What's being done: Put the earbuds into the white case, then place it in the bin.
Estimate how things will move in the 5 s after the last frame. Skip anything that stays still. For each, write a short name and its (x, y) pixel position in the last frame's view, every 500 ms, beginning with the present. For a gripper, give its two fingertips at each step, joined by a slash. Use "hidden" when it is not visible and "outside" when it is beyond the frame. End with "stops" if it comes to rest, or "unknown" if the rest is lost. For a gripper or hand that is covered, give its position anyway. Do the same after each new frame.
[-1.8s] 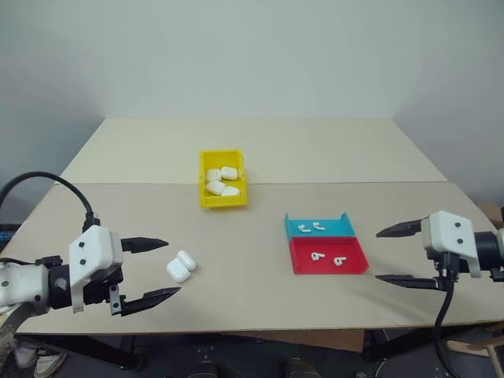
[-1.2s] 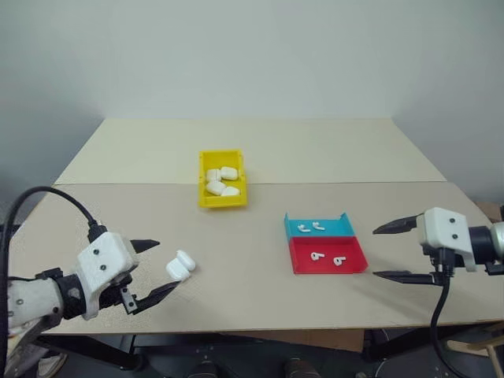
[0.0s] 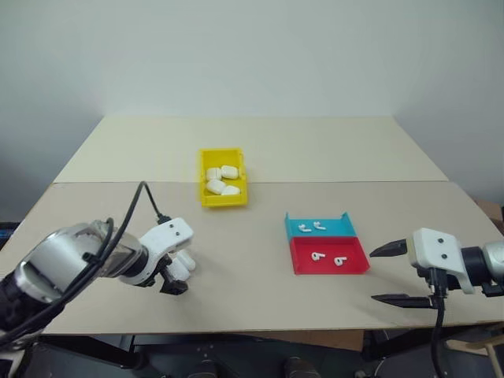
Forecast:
white earbud case: (181, 266) (181, 266) (181, 266) (184, 265) (200, 238) (225, 222) (234, 246) (243, 268) stops
left gripper: (166, 261)/(187, 288) (168, 262)/(189, 289) (170, 263)/(190, 289) (173, 263)/(190, 285) (191, 237)/(207, 255) (219, 219)/(238, 240) (229, 236)/(248, 266) (239, 252)/(257, 290) stops
right gripper: (369, 255)/(371, 297) (371, 259)/(374, 300) (373, 260)/(375, 302) (374, 260)/(375, 301) (374, 249)/(376, 291) (369, 238)/(373, 278) (350, 240)/(355, 270) (333, 243)/(338, 265) (333, 246)/(338, 266) (333, 248)/(338, 267) (332, 250)/(338, 267)

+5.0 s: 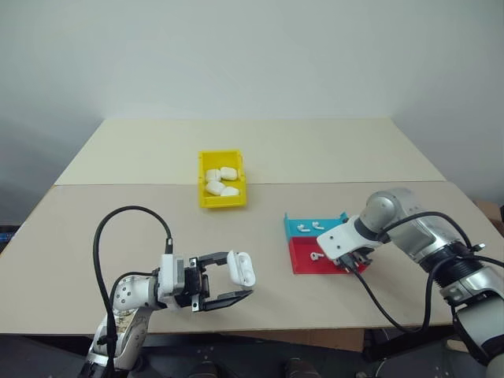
white earbud case: (241, 269) (242, 270) (251, 261) (269, 246) (276, 239) (275, 239) (275, 239) (273, 248) (261, 272) stops
white earbud: (339, 261) (339, 261) (330, 238) (331, 194) (308, 195) (284, 219) (282, 226) (277, 237) (264, 261) stops
left gripper: (238, 254)/(254, 291) (238, 256)/(254, 292) (248, 246)/(265, 283) (266, 229)/(282, 271) (274, 221)/(289, 267) (273, 222)/(289, 268) (273, 223)/(289, 268) (270, 231)/(285, 274) (257, 255)/(271, 296) stops
right gripper: (332, 250)/(338, 267) (334, 255)/(338, 265) (326, 232)/(329, 242) (327, 185)/(329, 198) (301, 185)/(303, 201) (279, 208)/(280, 225) (277, 215)/(278, 231) (289, 206)/(292, 235) (300, 203)/(302, 222) (305, 208)/(309, 224) (309, 213)/(313, 229)

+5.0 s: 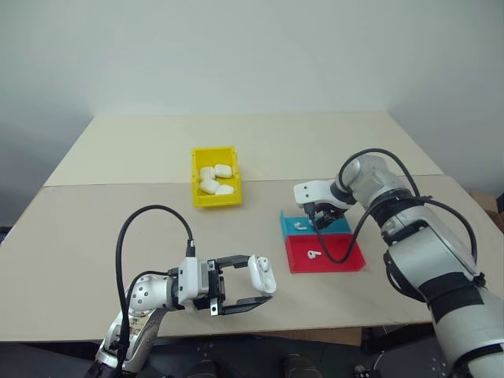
white earbud case: (262, 276) (262, 277) (261, 277) (261, 277) (261, 277) (267, 256) (279, 225) (285, 214) (287, 215) stops
white earbud: (265, 265) (265, 266) (263, 266) (263, 266) (263, 266) (269, 244) (281, 213) (288, 203) (290, 204) stops
white earbud: (318, 226) (312, 220) (311, 220) (311, 220) (311, 220) (324, 172) (337, 155) (321, 186) (299, 209) (296, 213) (294, 217)
left gripper: (257, 258)/(272, 297) (257, 260)/(272, 299) (256, 260)/(271, 299) (256, 260)/(270, 298) (256, 260)/(271, 299) (261, 241)/(279, 278) (274, 212)/(294, 250) (280, 202)/(301, 242) (282, 204)/(302, 244) stops
right gripper: (309, 213)/(313, 229) (309, 214)/(313, 231) (308, 214)/(312, 229) (308, 213)/(312, 228) (308, 215)/(311, 226) (323, 167)/(321, 176) (341, 148)/(335, 157) (327, 177)/(319, 187) (304, 198)/(295, 209) (301, 201)/(291, 213) (298, 206)/(289, 218)

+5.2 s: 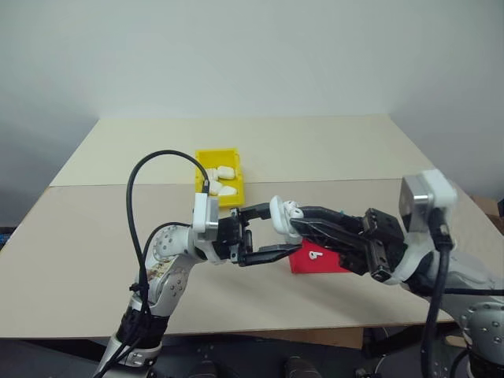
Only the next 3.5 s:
white earbud case: (287, 220) (286, 222) (292, 224) (293, 228) (285, 210) (276, 177) hidden (223, 169)
white earbud: (289, 208) (290, 211) (296, 213) (298, 219) hidden hidden hidden hidden
white earbud: (294, 219) (294, 228) (299, 230) (302, 232) hidden hidden hidden hidden
left gripper: (282, 206)/(302, 246) (281, 209)/(301, 249) (287, 209)/(304, 246) (287, 213)/(302, 249) (277, 197)/(293, 227) (256, 165)/(278, 183) (228, 152)/(257, 158) (204, 152)/(239, 155)
right gripper: (298, 208)/(289, 220) (304, 214)/(300, 235) (269, 190)/(268, 194) (263, 209)/(259, 213) (291, 185)/(288, 190) (315, 154)/(314, 158) (314, 175)/(313, 178) (323, 207)/(321, 209)

